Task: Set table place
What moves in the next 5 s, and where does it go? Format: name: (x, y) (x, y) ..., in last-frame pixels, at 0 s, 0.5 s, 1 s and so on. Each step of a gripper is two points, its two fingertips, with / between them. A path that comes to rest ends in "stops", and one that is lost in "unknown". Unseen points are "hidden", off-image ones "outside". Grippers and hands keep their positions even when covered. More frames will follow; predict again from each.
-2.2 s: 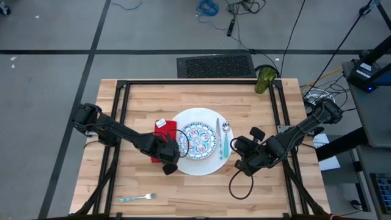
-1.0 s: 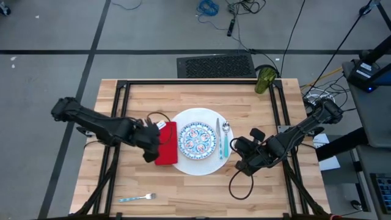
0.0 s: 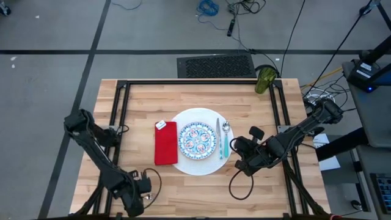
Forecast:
fork with blue handle: (137, 198) hidden hidden hidden (142, 183) (153, 171) (164, 158) (166, 147) (166, 142) stops
robot's left gripper: (139, 194)/(140, 201) (141, 194)/(141, 202) (140, 196)/(140, 203) (140, 197)/(140, 197) (145, 182)/(145, 182) (155, 164)/(155, 164) (166, 155)/(166, 155) (166, 144)/(166, 144) (163, 141)/(163, 141) (166, 141)/(166, 141) (167, 142)/(168, 142)
robot's right gripper: (237, 146)/(237, 146) (237, 146)/(237, 146) (237, 146)/(237, 146) (237, 146)/(237, 146) (235, 143)/(235, 143) (233, 135)/(233, 135) (233, 121)/(233, 121) stops

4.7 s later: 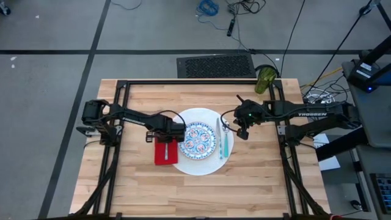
robot's left gripper: (167, 141)/(167, 141) (165, 141)/(169, 142) (160, 134)/(165, 135) (169, 121)/(169, 121) (184, 121)/(184, 121) (171, 118)/(171, 118) (168, 115)/(168, 115) stops
robot's right gripper: (234, 122)/(234, 122) (234, 123)/(234, 123) (234, 123)/(234, 123) (232, 122)/(232, 122) (234, 102)/(234, 102) (261, 83)/(261, 83) (259, 82)/(263, 81) (259, 82)/(263, 80) (261, 74)/(266, 72) (256, 82)/(260, 80) (261, 81)/(261, 81)

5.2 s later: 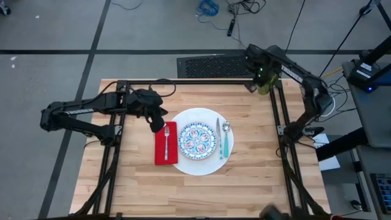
green drinking glass: (268, 81) (240, 93) (213, 105) (210, 106) stops
robot's right gripper: (260, 85)/(260, 85) (231, 112)/(231, 112) (215, 113)/(215, 113) (209, 114)/(209, 114) (209, 115)/(209, 115) (210, 116)/(210, 113) (210, 115)/(210, 111) stops

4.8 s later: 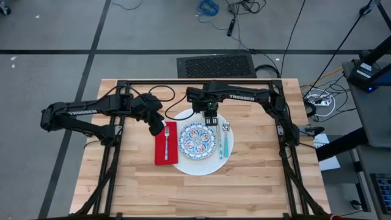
robot's left gripper: (164, 119)/(164, 119) (164, 119)/(164, 119) (167, 114)/(167, 114) (142, 106)/(142, 106) (147, 114)/(147, 114) (147, 118)/(147, 118) (152, 128)/(152, 128) (152, 132)/(152, 132) (154, 130)/(154, 130) stops
robot's right gripper: (210, 114)/(210, 111) (212, 111)/(212, 106) (205, 98)/(207, 93) (211, 99)/(212, 93) (225, 118)/(227, 114) (233, 122)/(233, 118) (241, 128)/(241, 123) (246, 127)/(246, 123) stops

